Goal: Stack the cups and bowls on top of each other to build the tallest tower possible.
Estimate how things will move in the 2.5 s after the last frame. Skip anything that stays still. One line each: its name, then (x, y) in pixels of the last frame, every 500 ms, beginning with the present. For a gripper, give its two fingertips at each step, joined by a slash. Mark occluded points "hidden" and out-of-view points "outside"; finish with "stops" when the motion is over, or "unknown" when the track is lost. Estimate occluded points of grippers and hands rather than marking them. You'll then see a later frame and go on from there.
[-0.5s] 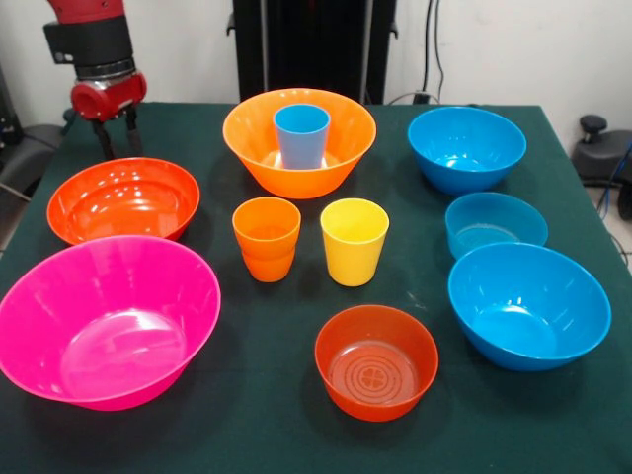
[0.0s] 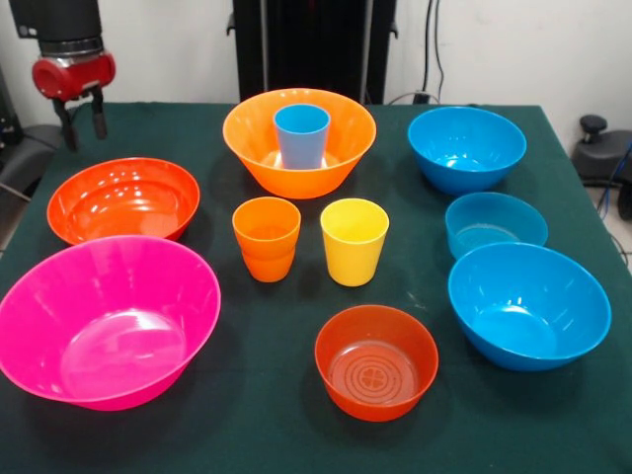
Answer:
gripper: (105, 138)/(85, 147) (99, 137)/(78, 145) (97, 138)/(78, 146) (106, 137)/(92, 145) (141, 141)/(134, 150) (174, 151)/(173, 159)

